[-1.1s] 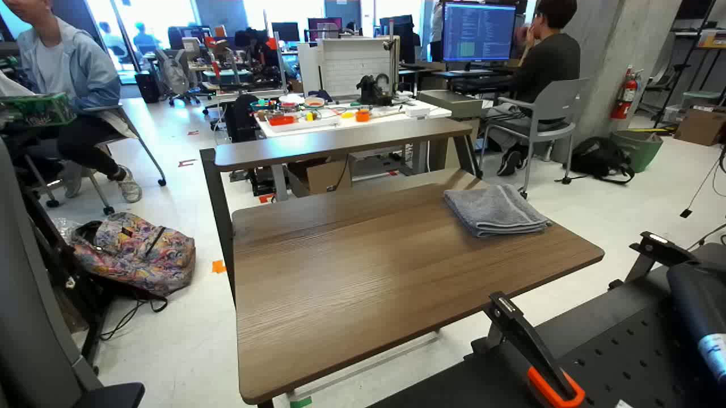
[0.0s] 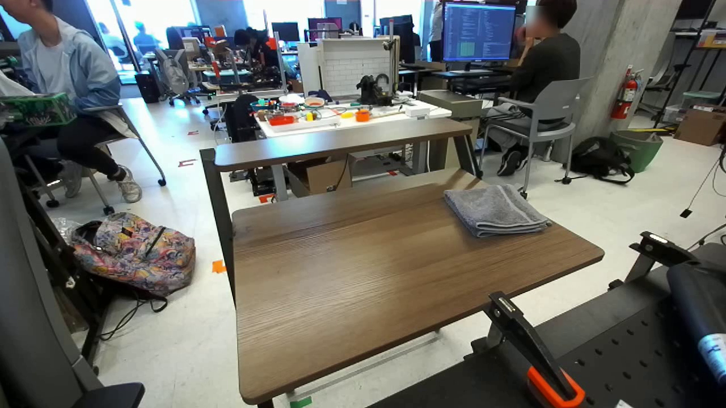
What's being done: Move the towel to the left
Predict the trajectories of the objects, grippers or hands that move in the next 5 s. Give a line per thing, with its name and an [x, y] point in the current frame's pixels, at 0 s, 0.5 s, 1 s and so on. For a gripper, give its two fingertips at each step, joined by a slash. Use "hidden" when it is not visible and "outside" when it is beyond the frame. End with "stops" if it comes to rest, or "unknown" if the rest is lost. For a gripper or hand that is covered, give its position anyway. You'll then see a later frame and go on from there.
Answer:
folded gray towel: [497, 211] [497, 211] [497, 211] [497, 211] [497, 211] [497, 211] [495, 211] [479, 216] [443, 222] [407, 228] [366, 237]
robot gripper: outside outside outside [457, 139]/[514, 150] [461, 171]/[508, 183] [466, 189]/[506, 201] [461, 199]/[500, 213] [442, 207]/[483, 219] [405, 216]/[448, 227] [368, 225]/[412, 234] [327, 237]/[374, 243]

